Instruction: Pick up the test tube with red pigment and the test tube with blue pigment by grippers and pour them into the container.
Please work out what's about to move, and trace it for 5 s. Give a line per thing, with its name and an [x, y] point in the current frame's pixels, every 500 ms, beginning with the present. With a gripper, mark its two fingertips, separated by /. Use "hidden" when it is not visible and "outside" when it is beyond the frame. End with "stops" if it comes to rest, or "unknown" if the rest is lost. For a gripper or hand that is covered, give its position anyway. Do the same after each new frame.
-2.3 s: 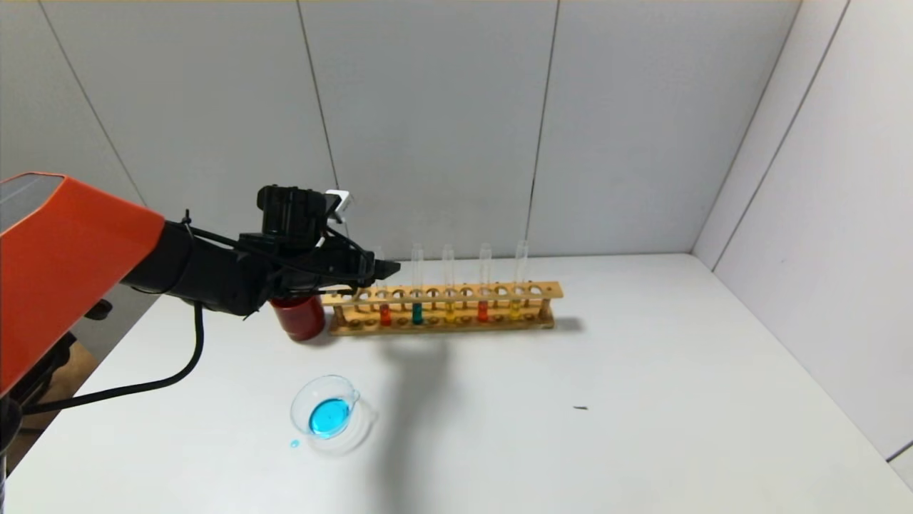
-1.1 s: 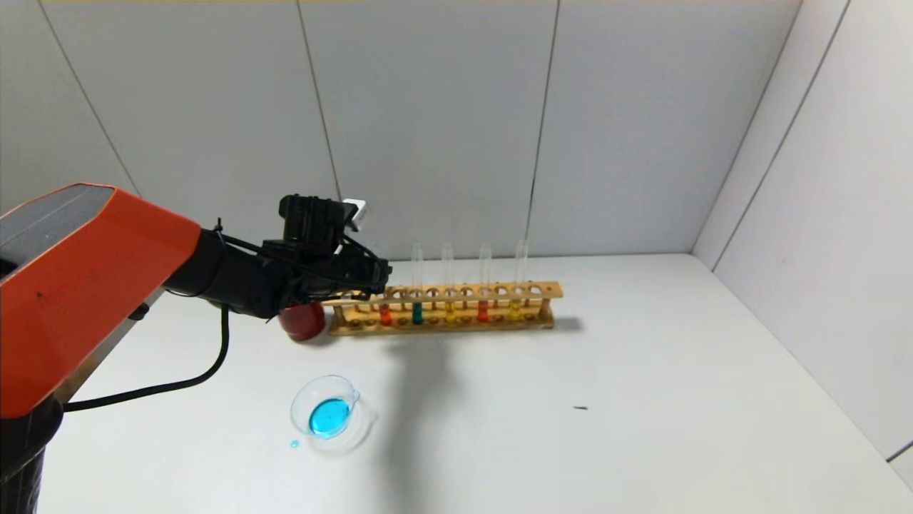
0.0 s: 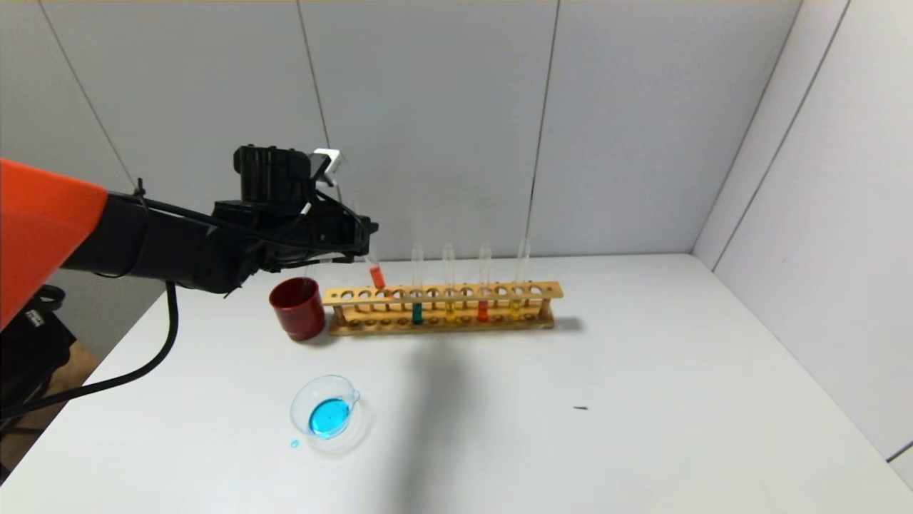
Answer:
test tube with red pigment: [369, 250] [331, 256] [292, 262] [284, 291] [275, 300] [261, 302] [251, 306] [261, 306] [269, 308] [267, 312] [264, 317]
robot's left gripper: [368, 229]/[376, 230] [347, 195]/[355, 196] [298, 232]/[305, 236] [294, 273]/[298, 282] [286, 290]/[289, 302] [282, 295]/[284, 306] [275, 299]/[276, 311] [276, 301]/[276, 313] [289, 310]/[288, 321] [282, 315]/[280, 326] [280, 321]/[277, 332]

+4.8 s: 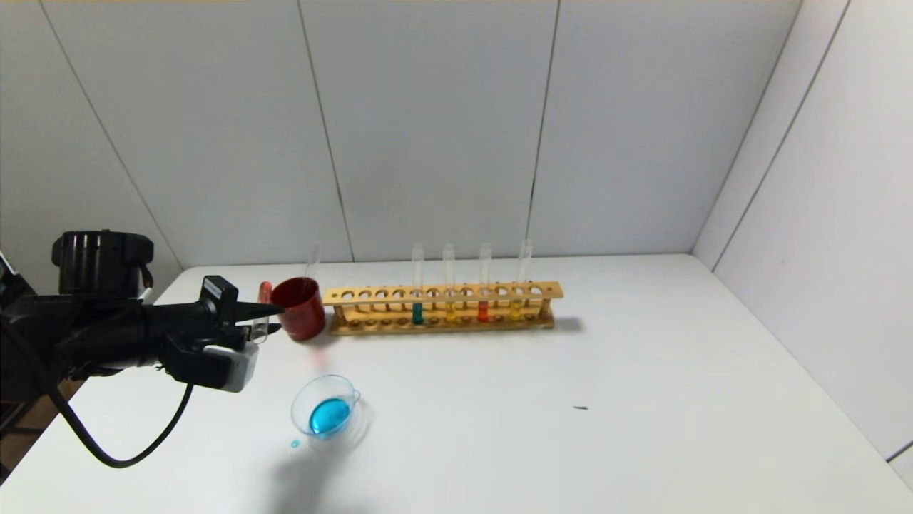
test tube with red pigment: [262, 313] [269, 321] [272, 320] [273, 317] [277, 318] [281, 320] [286, 321] [291, 320] [296, 319] [304, 316] [312, 311]
robot's left gripper: [279, 317]/[277, 328] [286, 328]/[283, 338] [291, 325]/[287, 334] [292, 327]/[287, 336] [295, 328]/[290, 337] [298, 330]/[293, 338] [302, 330]/[297, 338] [306, 332]/[301, 339] [309, 331]/[304, 338] [317, 331]/[311, 337] [325, 328]/[319, 333]

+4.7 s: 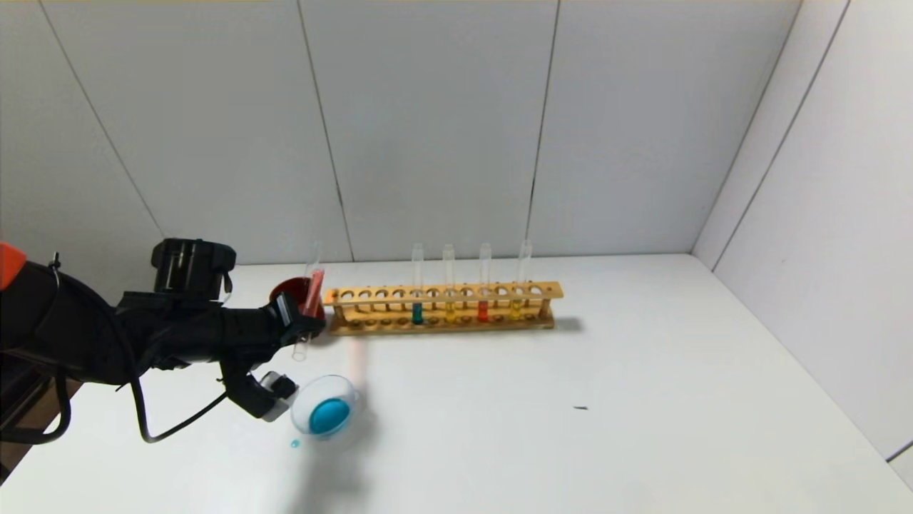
test tube with red pigment: [308, 314] [316, 308] [323, 302] [327, 298] [325, 297] [320, 291] [317, 291] [322, 290] [320, 289] [304, 260] [287, 221]
robot's left gripper: [322, 329]/[316, 335] [330, 325]/[324, 330] [341, 313]/[335, 318] [341, 309]/[335, 313] [339, 308]/[333, 312] [334, 308]/[327, 311] [330, 312]/[324, 315] [335, 312]/[328, 315] [334, 316]/[328, 319] [328, 281]/[323, 287] [293, 232]/[295, 242]

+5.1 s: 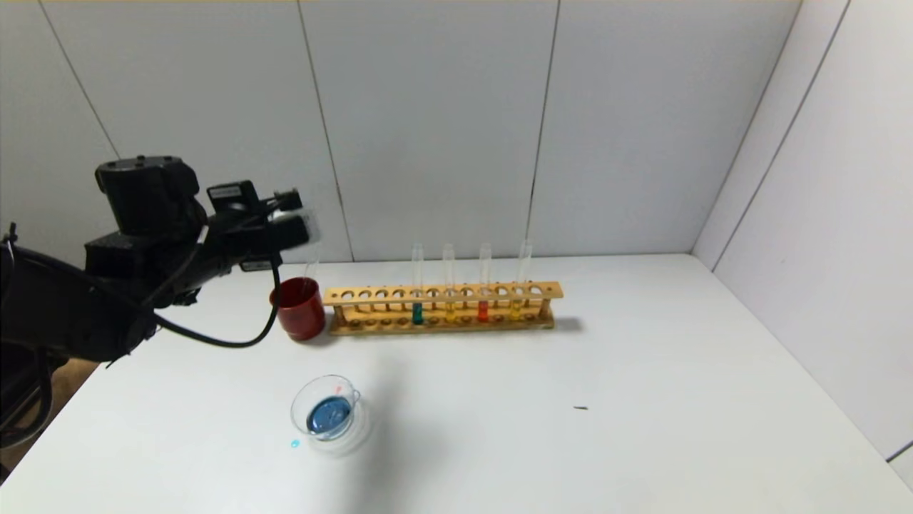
test tube with red pigment: [282, 210] [266, 185] [268, 221] [275, 240] [278, 259] [280, 279] [282, 289] [283, 298] [285, 306] stops
robot's left gripper: [288, 204]/[291, 214] [271, 173]/[280, 179] [272, 208]/[281, 211] [275, 219]/[285, 220] [274, 226]/[283, 227] [278, 241]/[287, 242] [283, 249]/[291, 250] [277, 252]/[298, 254] [256, 238]/[309, 244] [185, 169]/[257, 175] outside/[67, 206]

